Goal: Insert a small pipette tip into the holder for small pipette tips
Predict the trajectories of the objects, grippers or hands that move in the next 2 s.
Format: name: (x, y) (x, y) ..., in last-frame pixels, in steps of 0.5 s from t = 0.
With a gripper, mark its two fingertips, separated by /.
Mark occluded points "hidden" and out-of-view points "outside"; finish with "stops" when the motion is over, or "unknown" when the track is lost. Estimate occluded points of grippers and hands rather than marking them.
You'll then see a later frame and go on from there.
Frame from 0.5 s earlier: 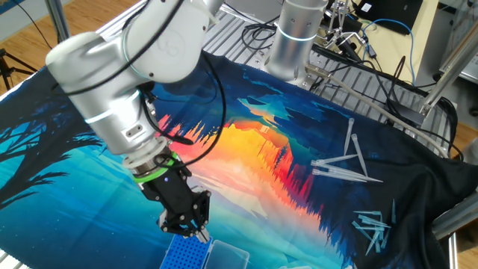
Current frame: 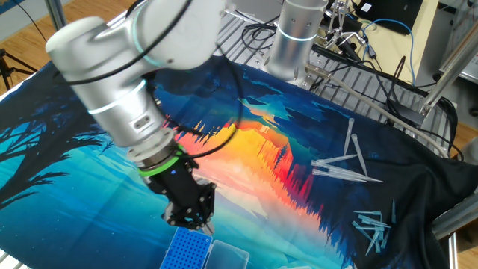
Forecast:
gripper: (212, 230)/(212, 230) (221, 223)/(221, 223) (229, 216)/(229, 216) (232, 212)/(232, 212) (233, 209)/(233, 209)

